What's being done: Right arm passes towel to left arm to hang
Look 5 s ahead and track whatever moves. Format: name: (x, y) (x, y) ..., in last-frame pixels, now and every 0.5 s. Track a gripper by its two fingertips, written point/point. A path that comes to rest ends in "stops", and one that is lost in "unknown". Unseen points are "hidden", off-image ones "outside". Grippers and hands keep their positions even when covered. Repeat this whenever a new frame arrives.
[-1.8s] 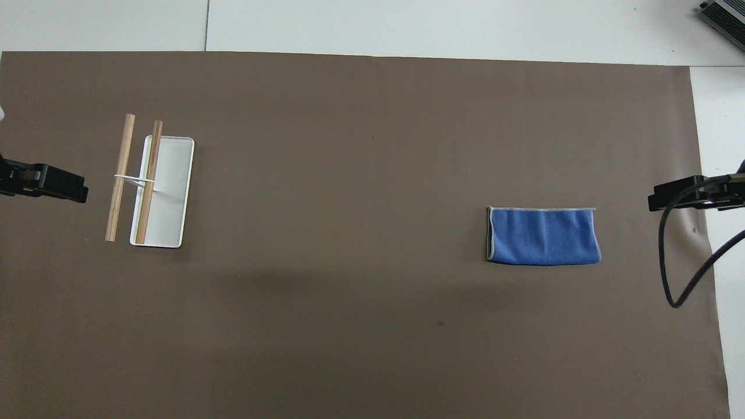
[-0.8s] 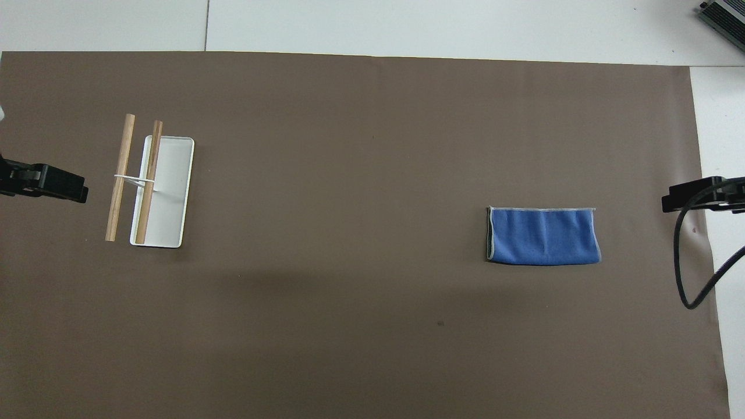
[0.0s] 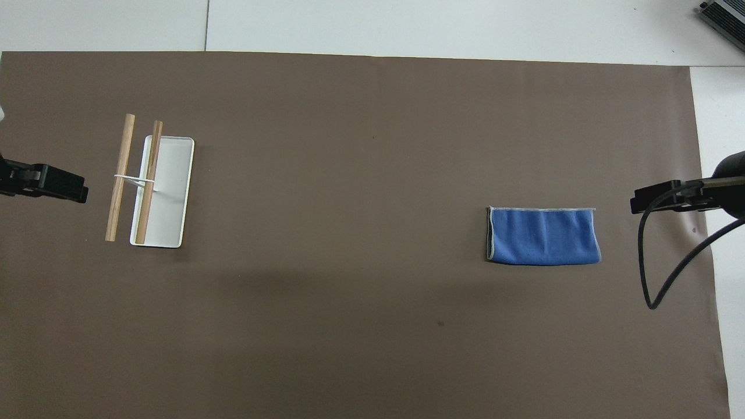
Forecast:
blue towel: (544, 236) (544, 236) (544, 236) (544, 236) (544, 236) (544, 236) (544, 236) (543, 237) (544, 236) (544, 231) (539, 217)
robot's right gripper: (699, 204)/(637, 206) (630, 203)/(575, 204) (575, 207)/(530, 208) (560, 219)/(519, 221) (557, 226)/(518, 227) (563, 224)/(524, 224) (559, 230)/(521, 230) (559, 235)/(521, 236) (553, 236)/(528, 236) (542, 235)/(540, 235) (548, 214)/(546, 214)

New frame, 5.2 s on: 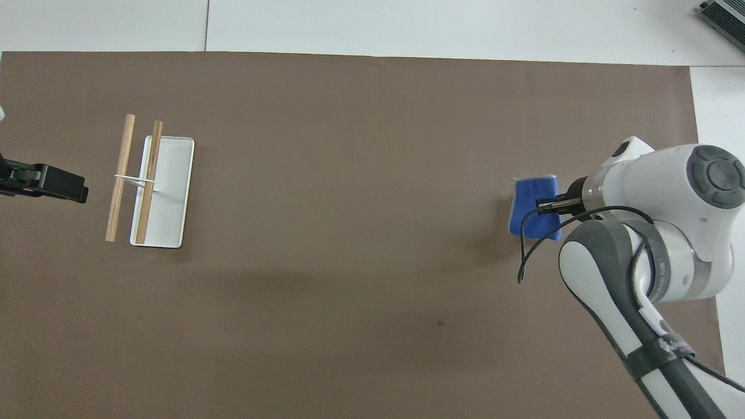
blue towel: (537, 208) (507, 210) (452, 211) (424, 207) (397, 207) (382, 211) (370, 211) (370, 210) (371, 210) (377, 205) (357, 197)
robot's left gripper: (82, 194)/(16, 188) (83, 200)/(18, 193) (89, 207)/(22, 198) (110, 204)/(49, 199) (208, 192)/(157, 209) (278, 178)/(246, 225) (330, 181)/(311, 239) (361, 190)/(351, 251) (358, 181)/(355, 233) (356, 197)/(356, 200) (344, 190)/(344, 191)
robot's right gripper: (548, 207)/(546, 207) (521, 209)/(519, 209) (464, 212)/(463, 212) (436, 207)/(435, 206) (409, 207)/(408, 206) (395, 211)/(394, 210) (383, 210)/(382, 209) stops

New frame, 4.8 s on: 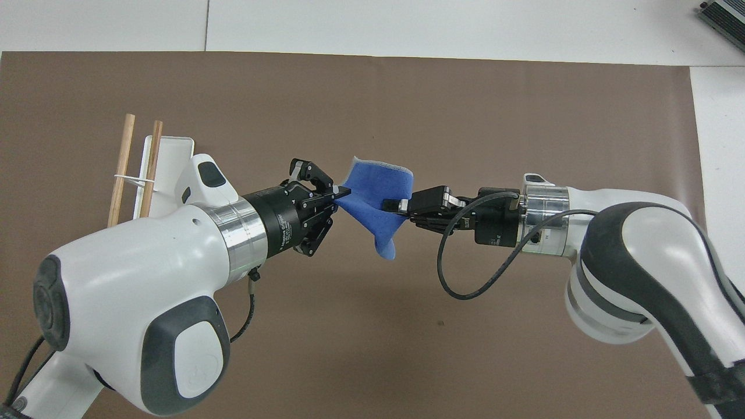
blue towel: (376, 204) (327, 186) (270, 170) (203, 164) (149, 167) (119, 175) (127, 179) (147, 179) stops
robot's left gripper: (345, 191)/(345, 192) (324, 178)/(325, 179) (246, 144)/(246, 146) (171, 137)/(171, 138) (96, 142)/(97, 143) (57, 159)/(58, 160) (45, 166)/(59, 177) (5, 164)/(48, 201) (37, 163)/(72, 206) (136, 151)/(152, 203) (166, 148)/(158, 200)
robot's right gripper: (384, 208)/(383, 207) (399, 209)/(392, 201) (469, 212)/(437, 206) (540, 197)/(495, 202) (604, 186)/(551, 194) (675, 183)/(614, 187) (724, 196)/(657, 197) (736, 208)/(670, 206) stops

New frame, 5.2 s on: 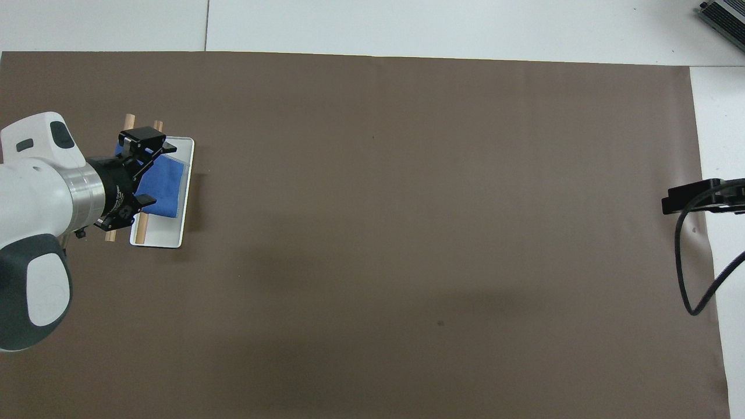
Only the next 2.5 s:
robot's left gripper: (171, 148)/(153, 196) (153, 139)/(110, 165) (109, 103)/(50, 121) (101, 138)/(34, 135) (94, 197)/(26, 191) (93, 197)/(25, 191)
robot's right gripper: (737, 207)/(669, 206) (740, 207)/(672, 207) (735, 198)/(668, 197) (741, 200)/(673, 199) outside/(676, 203) outside/(711, 208)

